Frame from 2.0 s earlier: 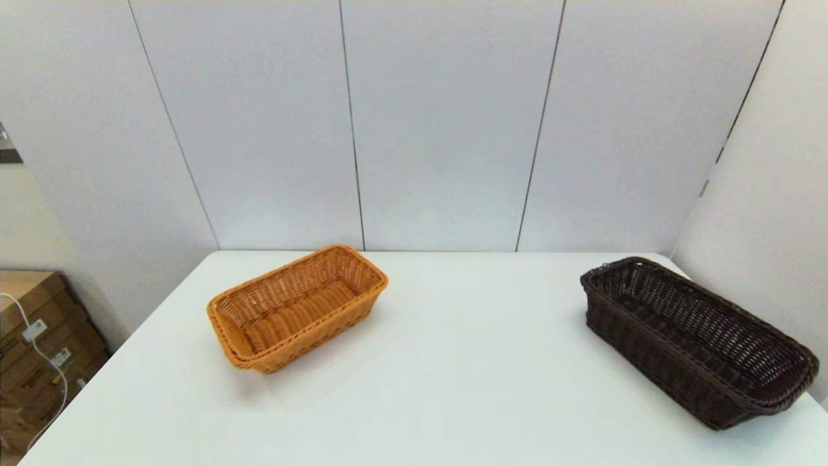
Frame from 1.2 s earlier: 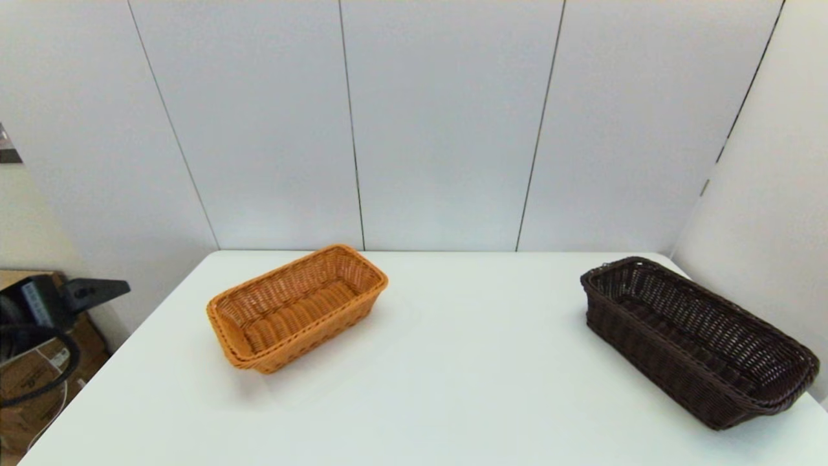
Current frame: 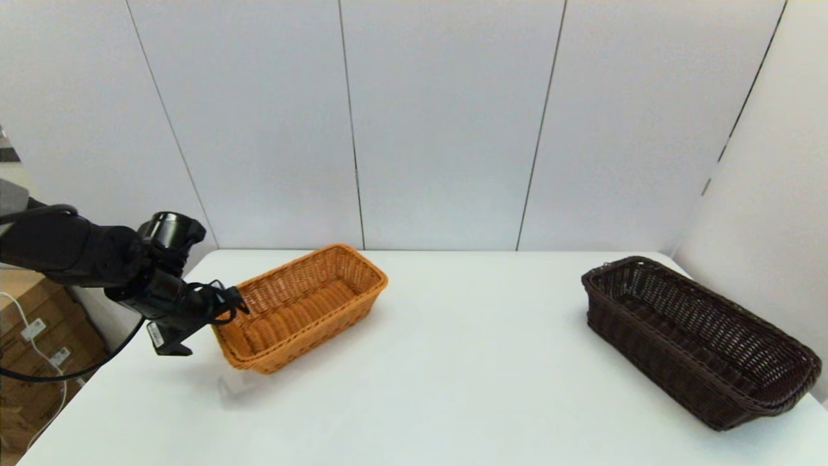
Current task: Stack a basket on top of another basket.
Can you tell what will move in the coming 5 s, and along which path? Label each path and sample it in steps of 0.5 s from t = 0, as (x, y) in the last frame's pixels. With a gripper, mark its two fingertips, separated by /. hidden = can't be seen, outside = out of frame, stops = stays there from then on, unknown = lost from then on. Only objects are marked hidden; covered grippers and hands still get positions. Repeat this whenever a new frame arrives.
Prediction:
orange wicker basket: (299, 308) (299, 308) (302, 311) (307, 315) (326, 308) (353, 297) (391, 293) (448, 311) (455, 347) (458, 362) (457, 362)
robot's left gripper: (193, 348)/(244, 311) (208, 358)/(259, 323) (221, 363)/(251, 342) (234, 358)/(246, 348) (248, 336)/(258, 325) (258, 328)/(264, 323) (309, 318)/(316, 314) (361, 324)/(369, 321) (373, 357)/(381, 355) (369, 376)/(376, 374) (366, 374)/(374, 372)

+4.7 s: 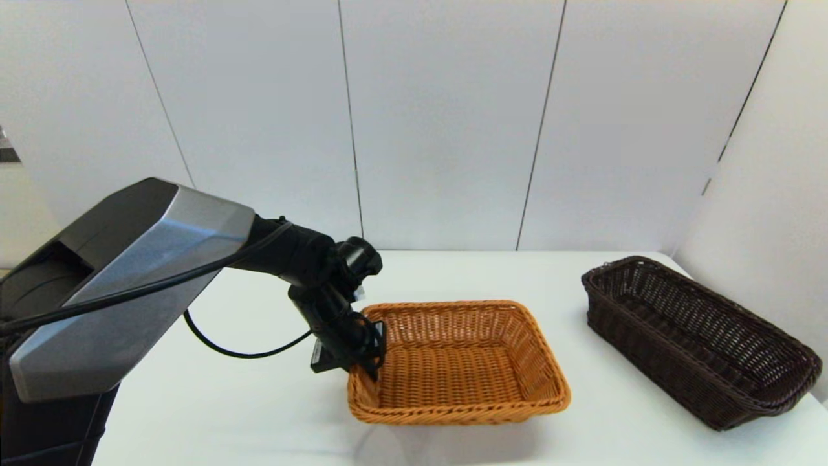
robot's left gripper: (368, 377)/(375, 376) (358, 373)/(381, 368) (350, 348)/(394, 337) (298, 303)/(354, 284) (161, 294)/(238, 277) outside/(96, 343) outside outside outside outside outside

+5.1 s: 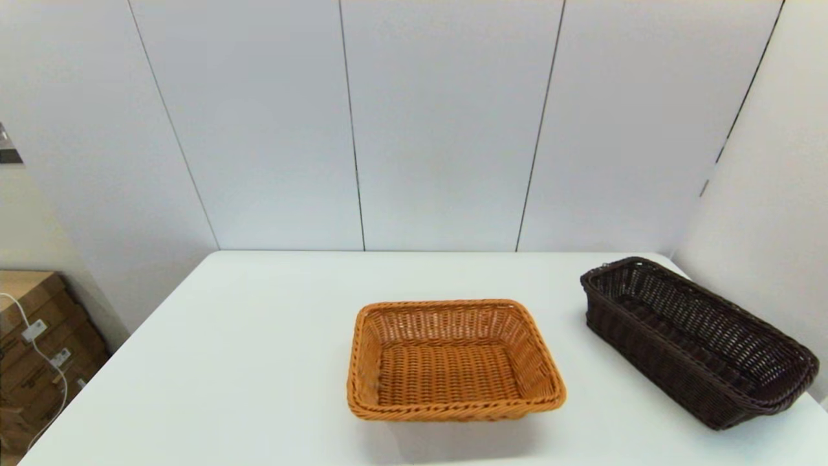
dark brown wicker basket: (697, 340) (697, 340) (697, 340) (697, 340) (697, 340) (697, 340) (696, 337) (696, 327) (698, 319) (706, 296) (690, 281)
robot's right gripper: outside outside (753, 307)/outside (747, 318)/outside (760, 344)/outside (735, 380)/(807, 433) (738, 398)/(777, 427) (737, 388)/(755, 403) (743, 370)/(753, 380) (751, 346)/(759, 356) (748, 331)/(755, 342)

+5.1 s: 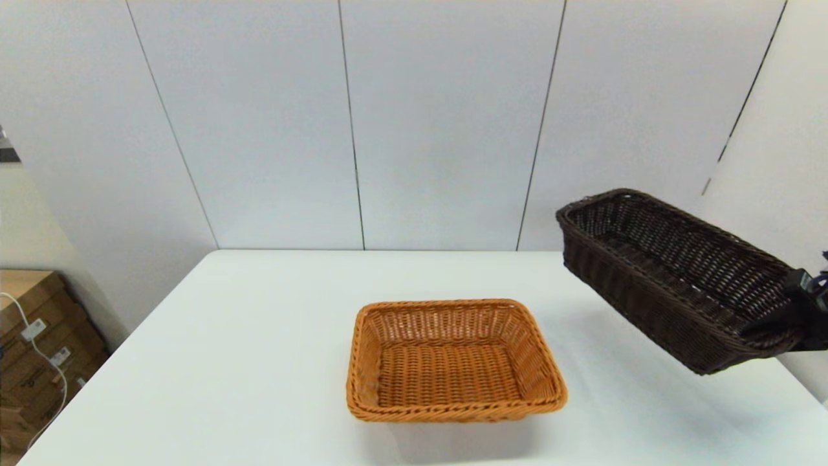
dark brown wicker basket: (683, 280) (641, 288) (593, 298) (530, 318) (478, 329) (437, 331) (424, 329) (433, 326) (437, 327) (445, 320) (454, 311)
robot's right gripper: (741, 331)/(749, 342) (721, 331)/(732, 340) (669, 331)/(680, 338) (613, 339)/(624, 345) (564, 346)/(574, 351) (523, 344)/(532, 347) (507, 336)/(515, 338) (510, 332)/(518, 333) (510, 330)/(517, 331) (511, 325)/(518, 326) (520, 312)/(528, 313)

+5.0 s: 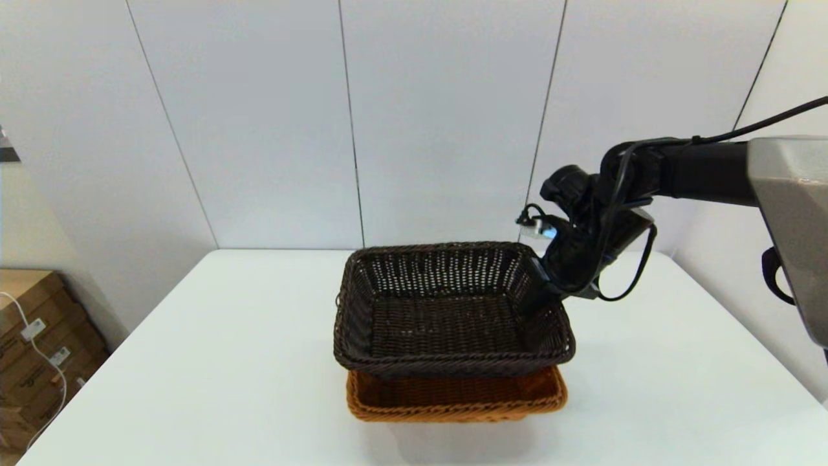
dark brown wicker basket: (454, 311) (458, 315) (459, 324) (465, 317) (467, 326) (465, 330) (461, 335) (457, 339) stops
robot's right gripper: (520, 312)/(528, 313) (527, 323)/(535, 324) (530, 330)/(537, 331) (537, 326)/(545, 326) (544, 337)/(552, 338) (534, 333)/(542, 333) (533, 340)/(541, 341) (526, 351)/(538, 351) (515, 339)/(549, 338) (529, 299)/(570, 303) (623, 293)/(663, 308)

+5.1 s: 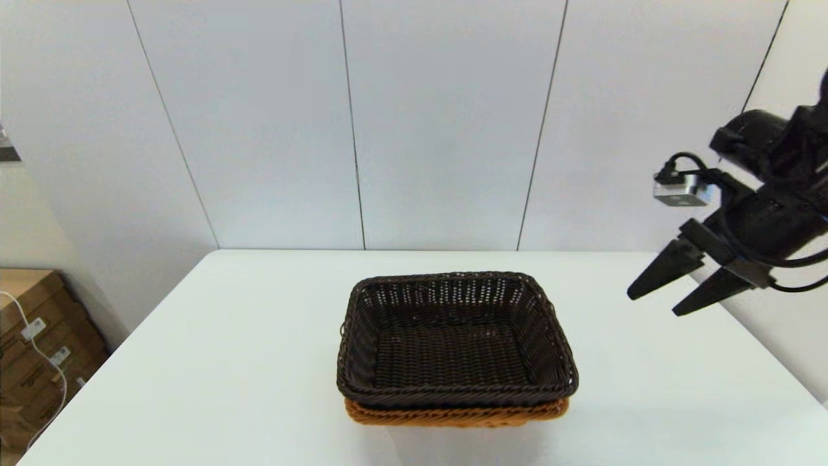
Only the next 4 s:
robot's right gripper: (640, 293)/(679, 309) (811, 387)/(827, 382) outside outside outside outside outside outside outside

